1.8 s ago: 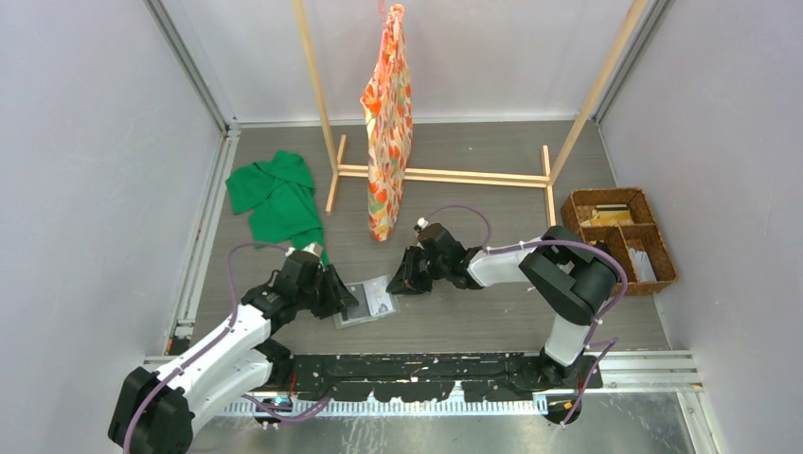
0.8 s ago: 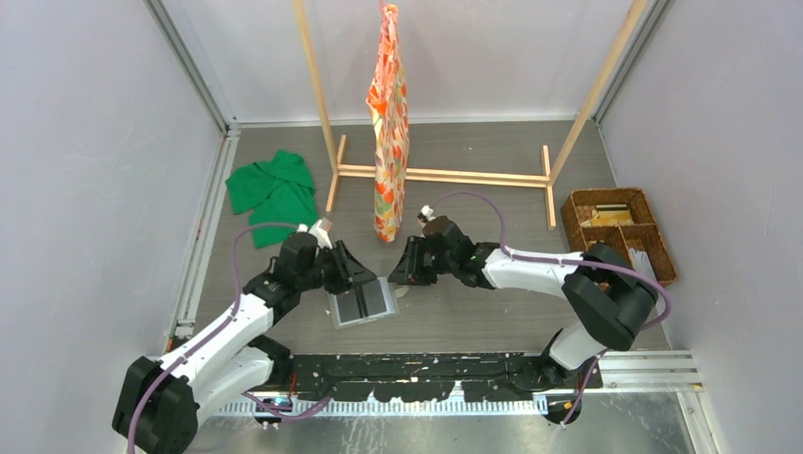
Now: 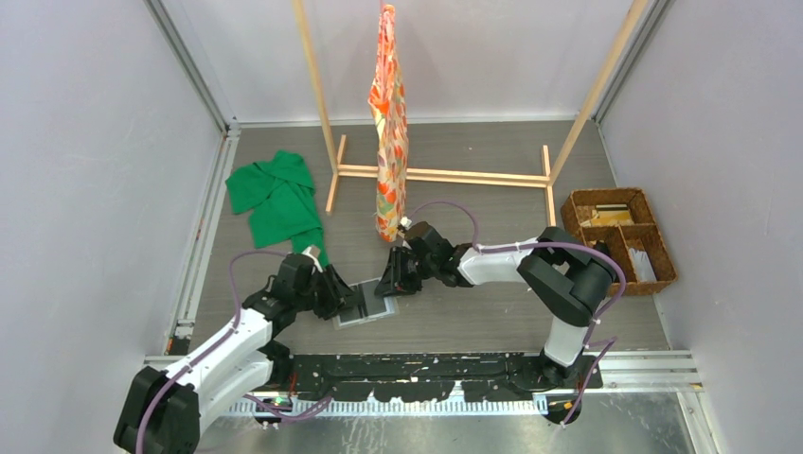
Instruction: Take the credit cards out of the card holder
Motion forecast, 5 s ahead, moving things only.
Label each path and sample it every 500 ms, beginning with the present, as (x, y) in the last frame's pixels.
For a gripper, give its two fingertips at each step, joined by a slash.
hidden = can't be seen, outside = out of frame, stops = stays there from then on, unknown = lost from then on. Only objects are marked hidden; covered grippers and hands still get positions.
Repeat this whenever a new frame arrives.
clear-sleeved card holder: (365, 302) (365, 302) (365, 302) (363, 302) (363, 302) (362, 302) (364, 298) (367, 289) stops
black credit card: (373, 299) (368, 300) (366, 300) (364, 300) (362, 300) (361, 300) (368, 295) (375, 287) stops
robot's left gripper: (352, 305)/(361, 299) (353, 304)/(361, 297) (354, 304)/(361, 298) (353, 304)/(354, 304) (350, 306)/(358, 299) (343, 307)/(353, 299) (350, 297)/(361, 289) (363, 274)/(373, 268) (358, 264)/(368, 259) (344, 278)/(360, 268) (350, 277)/(364, 269)
robot's right gripper: (376, 293)/(382, 294) (372, 296)/(378, 297) (369, 296)/(375, 297) (368, 295)/(374, 296) (365, 295)/(370, 296) (361, 297)/(366, 298) (378, 287)/(383, 289) (390, 272)/(395, 274) (405, 263)/(410, 266) (384, 277)/(389, 280) (380, 275)/(386, 278)

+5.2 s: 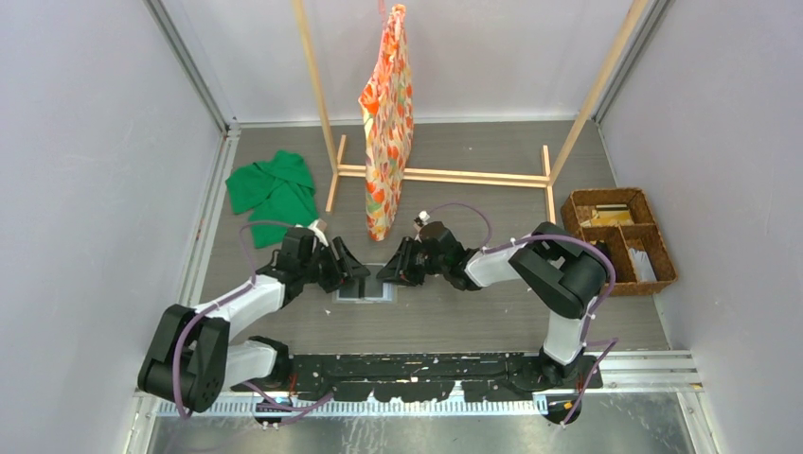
robot's left gripper: (354, 280)/(368, 272) (359, 279)/(369, 272) (365, 281)/(367, 279) (362, 283)/(365, 281) (361, 284)/(365, 281) (362, 285)/(363, 284) (360, 286)/(360, 286) (354, 288)/(355, 288) (343, 287)/(344, 287) (354, 277)/(355, 277) (361, 270)/(362, 270)

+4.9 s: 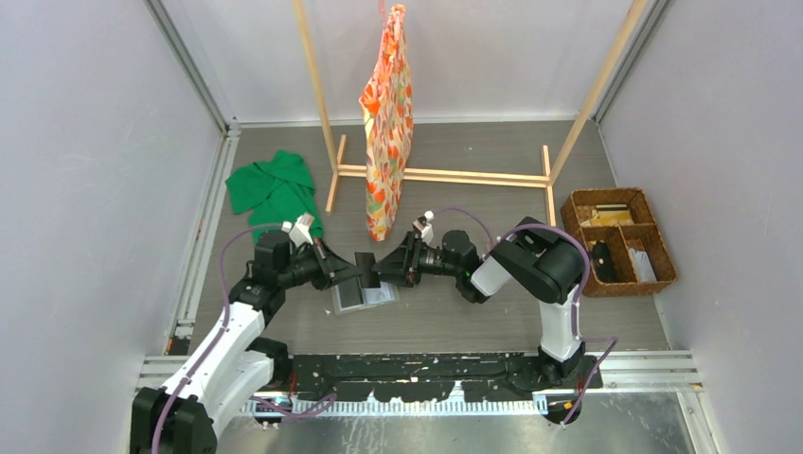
black credit card: (366, 270) (369, 267) (429, 252) hidden hidden hidden hidden hidden (602, 261) stops
robot's left gripper: (361, 270)/(361, 270) (362, 270)/(362, 270) (348, 260)/(357, 254) (349, 260)/(358, 254) (354, 254)/(362, 249) (359, 256)/(366, 251) (359, 255)/(366, 250) (358, 255)/(365, 250) (344, 276)/(353, 271) (330, 295)/(341, 288) (337, 297)/(347, 290)
robot's right gripper: (371, 269)/(376, 277) (372, 269)/(372, 269) (433, 253)/(433, 253) (556, 233)/(556, 233) (599, 241)/(599, 241) (602, 242)/(602, 242) (599, 249)/(610, 245) (564, 196)/(582, 198) (442, 259)/(460, 260) (387, 281)/(403, 281) (384, 281)/(400, 282)

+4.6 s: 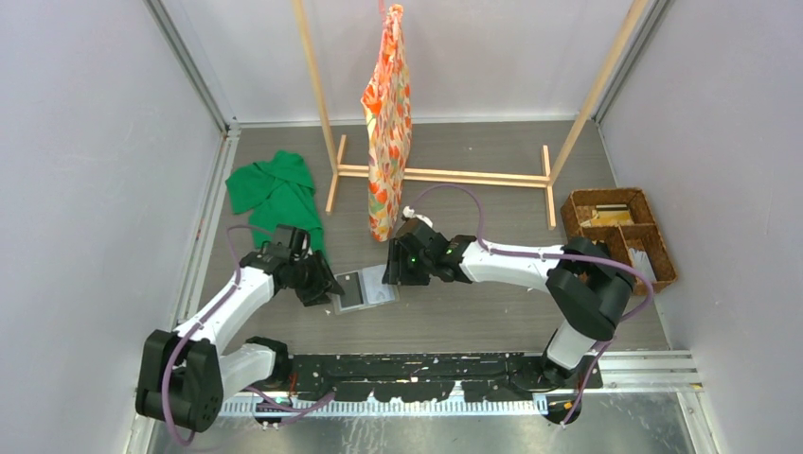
robot's left gripper: (330, 299)/(342, 291) (338, 296)/(348, 289) (342, 292)/(352, 285) (339, 294)/(349, 287) (337, 294)/(348, 287) (344, 294)/(354, 287) (345, 285)/(355, 278) (336, 291)/(347, 284) (335, 295)/(347, 288) (342, 294)/(353, 287) (349, 291)/(359, 285)

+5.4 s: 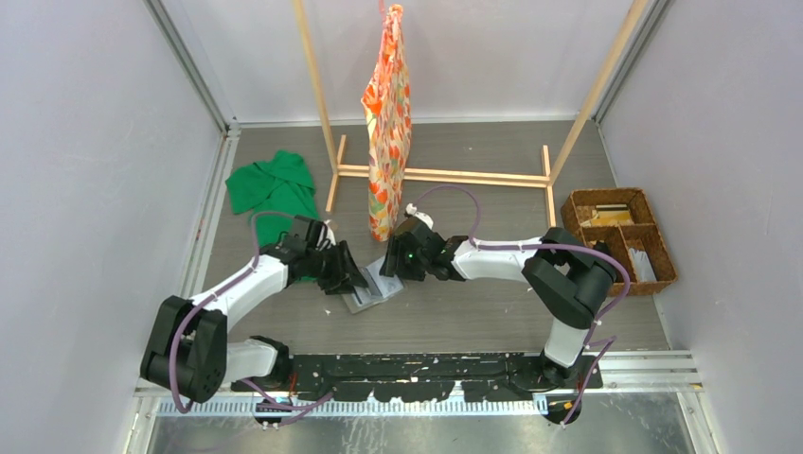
robot's left gripper: (357, 289)/(368, 283) (368, 278)/(378, 273) (367, 276)/(377, 271) (362, 275)/(372, 270) (363, 276)/(373, 270) (366, 281)/(374, 274) stops
robot's right gripper: (381, 274)/(397, 276) (387, 280)/(403, 282) (389, 279)/(406, 281) (383, 279)/(400, 280) (397, 270)/(412, 272) (377, 277)/(385, 277) stops

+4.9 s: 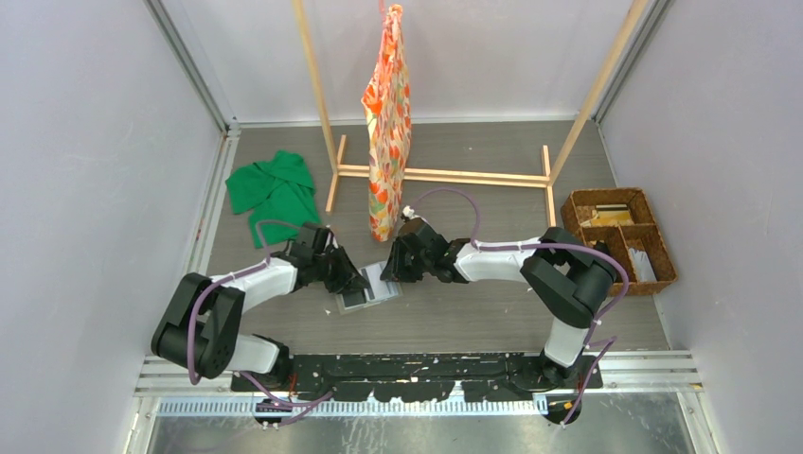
silver card with black stripe: (373, 283) (370, 285) (368, 286) (366, 285) (362, 285) (356, 286) (355, 286) (359, 285) (361, 284) (362, 283) (350, 270)
robot's left gripper: (366, 286)/(367, 285) (362, 288)/(364, 287) (360, 291)/(364, 288) (361, 291)/(362, 291) (354, 290)/(355, 290) (346, 292)/(346, 292) (344, 292)/(344, 291) (349, 288)/(349, 288) (352, 287)/(356, 284) (355, 286)/(359, 283) (350, 271)/(350, 271)

